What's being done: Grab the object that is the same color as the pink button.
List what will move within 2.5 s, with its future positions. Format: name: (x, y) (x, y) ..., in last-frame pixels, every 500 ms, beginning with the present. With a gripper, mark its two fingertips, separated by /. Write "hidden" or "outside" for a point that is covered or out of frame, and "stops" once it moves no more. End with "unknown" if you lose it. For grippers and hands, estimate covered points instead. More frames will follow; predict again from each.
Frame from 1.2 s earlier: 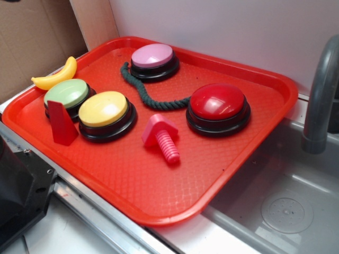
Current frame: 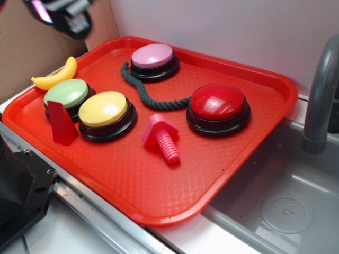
pink toy bolt: (161, 137) (161, 137) (161, 137) (160, 138) (151, 139) (134, 124)
robot's right gripper: (64, 27)/(88, 36) (126, 60)/(149, 75) (156, 103)/(182, 120) (157, 124)/(184, 142) (160, 131)/(175, 139) (153, 121)/(165, 126)

